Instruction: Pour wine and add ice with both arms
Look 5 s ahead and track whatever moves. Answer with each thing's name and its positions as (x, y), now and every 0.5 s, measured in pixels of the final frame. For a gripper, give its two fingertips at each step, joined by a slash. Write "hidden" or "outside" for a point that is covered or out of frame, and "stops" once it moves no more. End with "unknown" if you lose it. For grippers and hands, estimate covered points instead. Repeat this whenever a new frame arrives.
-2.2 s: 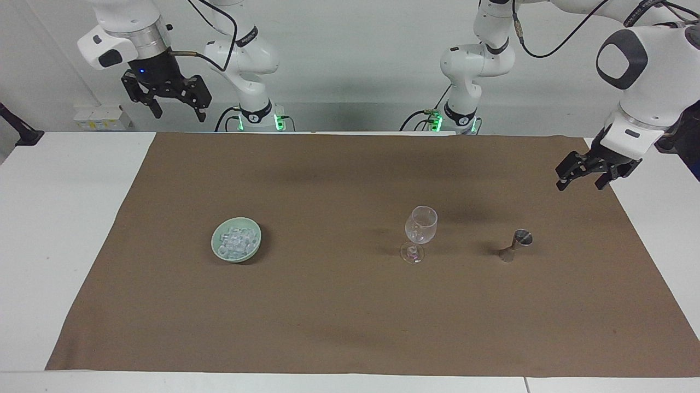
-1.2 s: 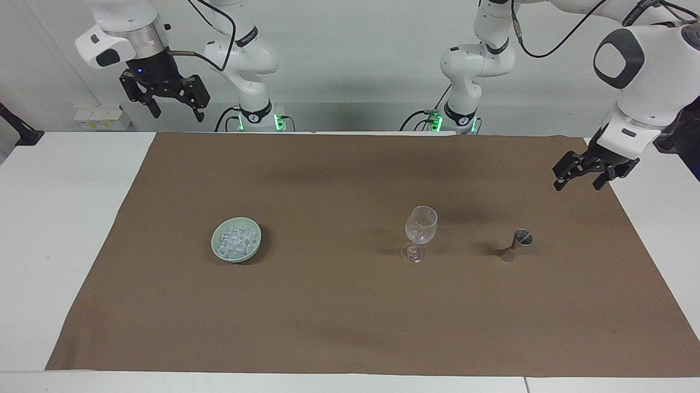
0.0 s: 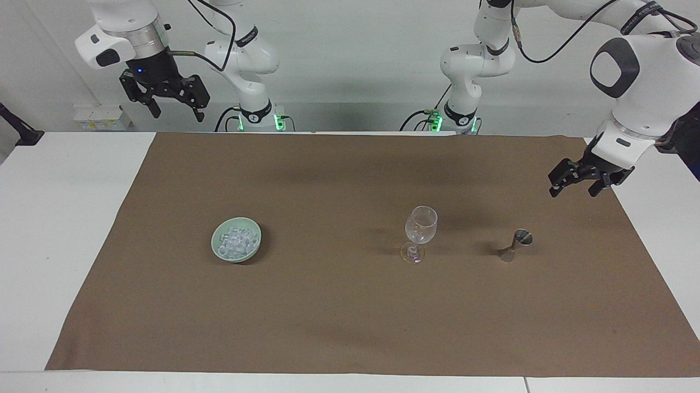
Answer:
robot's left gripper: (554, 194)/(590, 194) (551, 193)/(588, 196) (555, 200)/(592, 212) (566, 209)/(593, 230) (562, 222)/(583, 249) (550, 232)/(567, 260) (537, 230)/(550, 259) (525, 232)/(538, 261) (514, 234)/(527, 263) (509, 238)/(518, 260) (508, 240)/(515, 258)

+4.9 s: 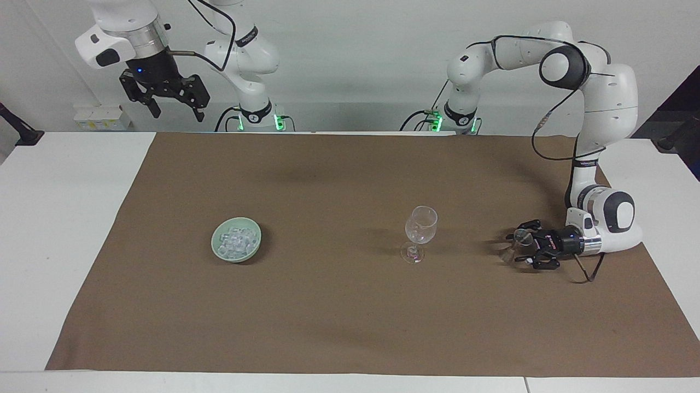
metal jigger: (516, 246) (516, 246) (514, 246) (511, 239) (504, 231) (482, 225) (467, 223) (465, 220) (463, 214) (462, 209) (462, 208)
robot's left gripper: (508, 239)/(516, 259) (510, 243)/(515, 256) (508, 246)/(510, 253) (503, 241)/(505, 248) (499, 229)/(501, 236) (476, 226)/(477, 233) (461, 223)/(462, 230) (460, 222)/(460, 229) (458, 211)/(459, 217) stops

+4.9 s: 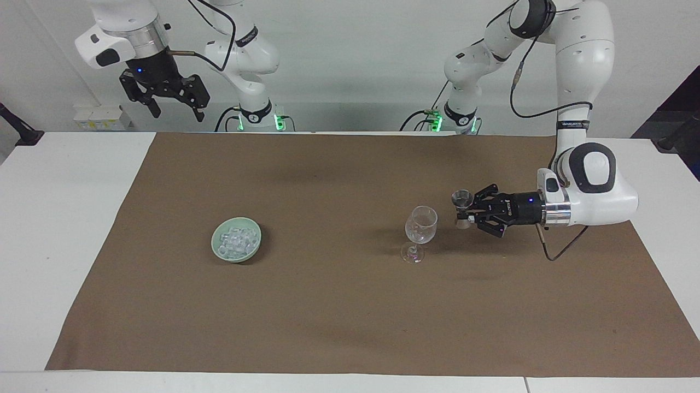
metal jigger: (462, 209) (461, 208) (458, 210) (455, 211) (453, 212) (452, 210) stops

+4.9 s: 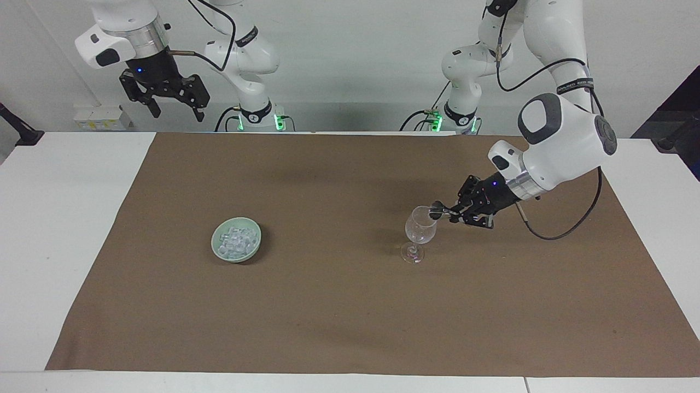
metal jigger: (447, 213) (449, 214) (449, 214) (447, 212) (446, 210) (447, 210) (447, 208) (445, 206) (442, 203) (442, 201) (453, 200)
robot's left gripper: (450, 214)/(452, 221) (454, 215)/(456, 222) (453, 213)/(455, 220) (452, 212)/(455, 219) (452, 210)/(455, 216) (453, 210)/(456, 217) (456, 208)/(459, 215) (452, 205)/(455, 211) (453, 203)/(455, 209) (449, 201)/(452, 207) (463, 200)/(466, 206)

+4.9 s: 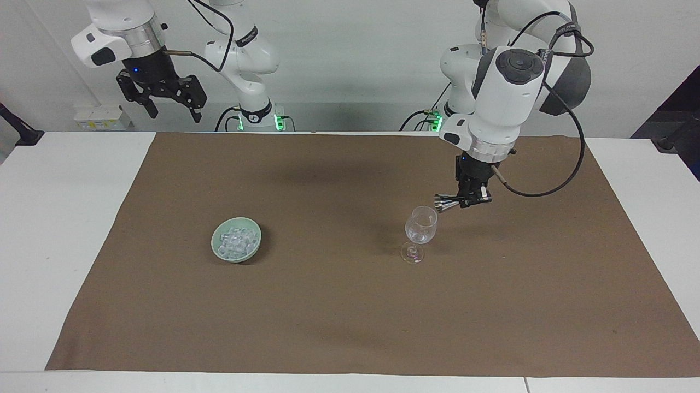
metal jigger: (453, 200) (457, 201) (515, 219) (521, 223) (528, 229) (542, 241) (549, 250) (546, 261) (542, 266) (539, 270) (537, 270)
robot's left gripper: (460, 199)/(463, 206) (500, 208)/(504, 215) (517, 220)/(520, 227) (517, 229)/(520, 236) (529, 233)/(532, 240) (540, 238)/(544, 245) (542, 249)/(546, 256) (536, 263)/(541, 270) (534, 269)/(538, 276) (531, 271)/(535, 278) (531, 265)/(545, 284)
robot's right gripper: (157, 115)/(197, 119) (157, 118)/(198, 121) (157, 118)/(198, 122) (159, 127)/(200, 131) (174, 171)/(214, 173) (190, 210)/(226, 212) (209, 230)/(243, 230) (218, 235)/(249, 235) stops

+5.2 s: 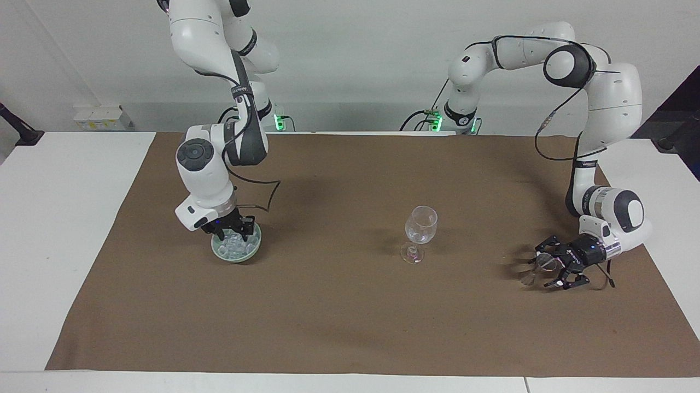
ice cube: (232, 238) (232, 238) (226, 214) (215, 181) (218, 169) (241, 171) (389, 192) (421, 211) (423, 213) (424, 215) (420, 234)
robot's left gripper: (533, 263)/(548, 285) (537, 248)/(550, 270) (554, 233)/(565, 256) (559, 210)/(574, 234) (548, 194)/(572, 214) (555, 189)/(588, 201) (555, 187)/(589, 188) (544, 185)/(578, 186) (546, 185)/(585, 185) (547, 185)/(586, 185) (543, 189)/(581, 189)
robot's right gripper: (224, 237)/(244, 238) (229, 239)/(238, 239) (224, 215)/(234, 215) (212, 179)/(223, 180) (225, 167)/(236, 167) (309, 168)/(320, 168) (383, 189)/(393, 189) (417, 214)/(428, 214) stops

